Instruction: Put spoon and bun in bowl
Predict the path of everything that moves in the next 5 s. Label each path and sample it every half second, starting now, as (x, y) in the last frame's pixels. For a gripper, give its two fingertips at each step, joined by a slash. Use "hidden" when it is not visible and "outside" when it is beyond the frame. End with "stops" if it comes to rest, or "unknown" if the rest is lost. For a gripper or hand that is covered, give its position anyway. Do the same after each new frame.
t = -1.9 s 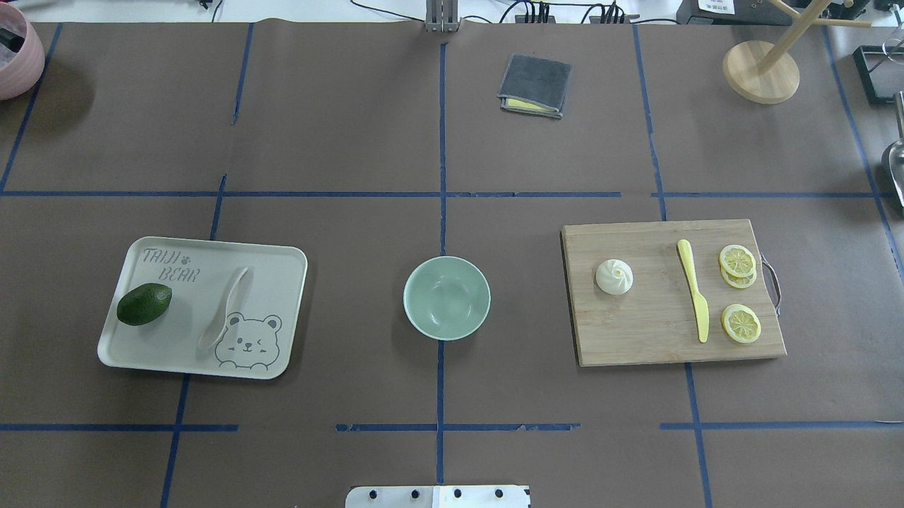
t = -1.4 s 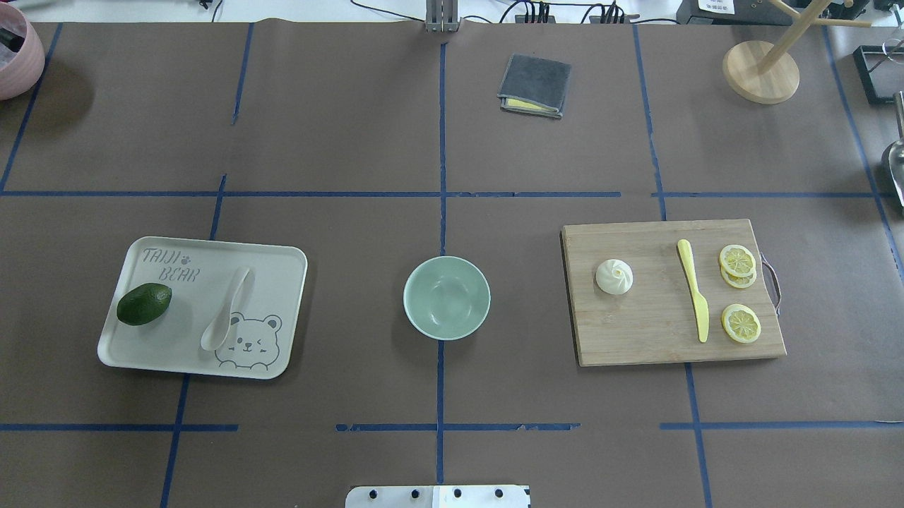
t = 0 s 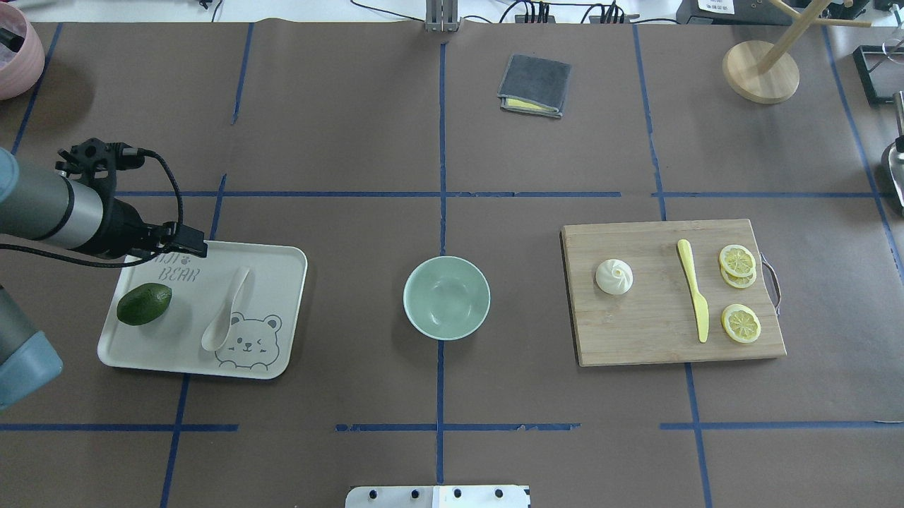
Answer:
white soup spoon: (225, 310) (225, 310) (225, 310) (225, 310) (225, 310) (225, 310) (229, 310) (245, 300) (261, 290) (276, 282) (285, 277)
robot's left gripper: (155, 254)/(207, 253) (186, 278)/(233, 279) (203, 285)/(247, 287) (212, 288)/(246, 289) (220, 292)/(245, 294) (227, 295)/(242, 296) (232, 295)/(240, 295) (240, 284)/(249, 284) (273, 269)/(282, 268) (282, 264)/(291, 263) (283, 264)/(292, 262)
robot's right gripper: (894, 146)/outside (838, 150)/(891, 161) (822, 158)/(874, 167) (809, 164)/(861, 174) (806, 166)/(858, 176) (800, 169)/(852, 178) (753, 183)/(806, 193) (664, 209)/(718, 219) (613, 251)/(666, 258) (595, 276)/(646, 280) (594, 280)/(644, 283)

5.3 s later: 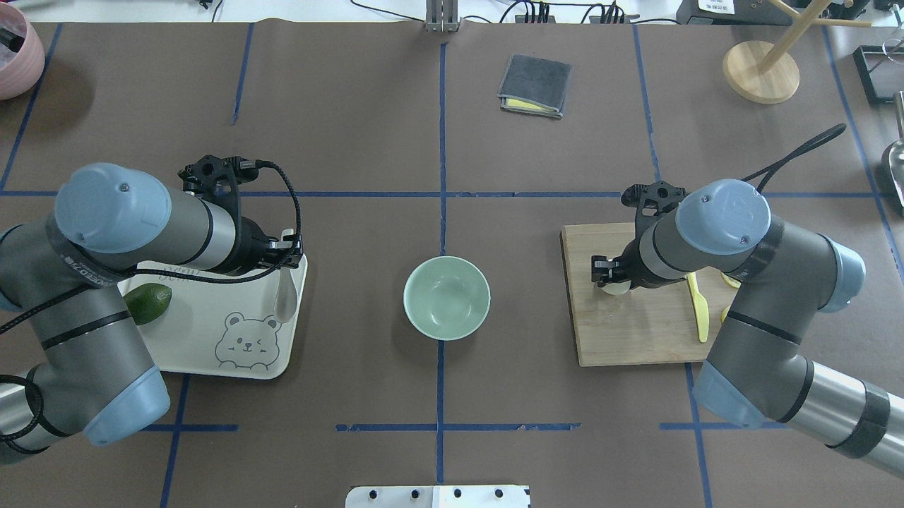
white soup spoon: (287, 277) (338, 275) (390, 274) (427, 288) (440, 289) (445, 283) stops
white steamed bun: (614, 277) (617, 261) (620, 244) (615, 232) (607, 229) (586, 232) (532, 245) (478, 267) (449, 277) (439, 275) (436, 280)
robot's left gripper: (286, 263)/(296, 262) (322, 252)/(332, 250) (385, 248)/(394, 244) (421, 272)/(430, 268) (430, 274)/(441, 270) (398, 251)/(447, 233) (324, 206)/(379, 195) (208, 151)/(267, 149) (105, 114)/(168, 123) (45, 90)/(110, 106) outside/(47, 99)
robot's right gripper: (599, 280)/(632, 282) (607, 267)/(616, 268) (611, 247)/(616, 248) (605, 233)/(611, 234) (600, 231)/(606, 232) (587, 230)/(592, 231) (522, 246)/(527, 247) (465, 274)/(471, 275) (440, 276)/(470, 283) (425, 270)/(480, 283) (425, 270)/(480, 283)

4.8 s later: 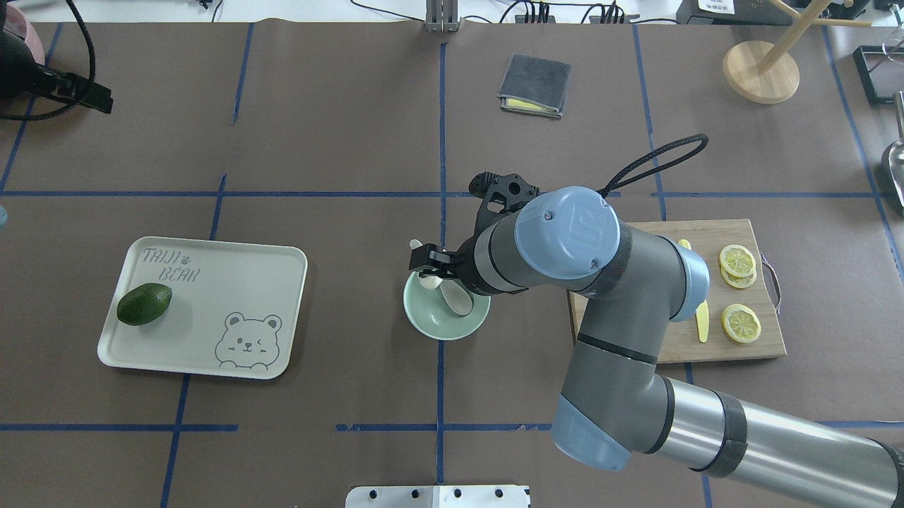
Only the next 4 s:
white steamed bun: (434, 274) (439, 289) (445, 304) (449, 315) stops
robot's left gripper: (17, 80)/(82, 99) outside outside outside outside outside outside outside outside
robot's right gripper: (425, 270)/(480, 283) (428, 264)/(484, 277) (493, 220)/(547, 231) (624, 159)/(678, 160) (750, 138)/(804, 131) (886, 158)/outside outside outside outside

